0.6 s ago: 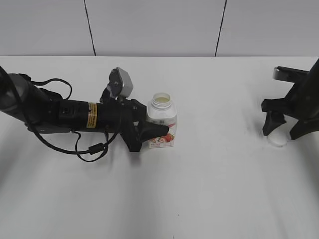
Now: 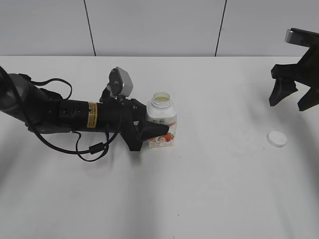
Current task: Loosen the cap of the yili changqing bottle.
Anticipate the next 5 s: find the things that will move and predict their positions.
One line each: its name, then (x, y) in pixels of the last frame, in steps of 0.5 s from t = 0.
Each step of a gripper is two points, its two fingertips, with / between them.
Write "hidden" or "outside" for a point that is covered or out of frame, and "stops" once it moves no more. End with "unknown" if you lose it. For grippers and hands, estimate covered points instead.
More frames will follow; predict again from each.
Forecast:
robot's left gripper: (162, 118)/(167, 129) (162, 110)/(169, 124) (164, 96)/(171, 111) (160, 63)/(167, 82) (59, 44)/(80, 57) (47, 68)/(72, 70) (12, 85)/(41, 89) outside outside stops
robot's right gripper: (273, 104)/(299, 108) (273, 106)/(299, 109) (276, 91)/(302, 95) (284, 80)/(311, 83) (289, 65)/(317, 68) (294, 74)/outside (303, 88)/outside outside outside outside outside

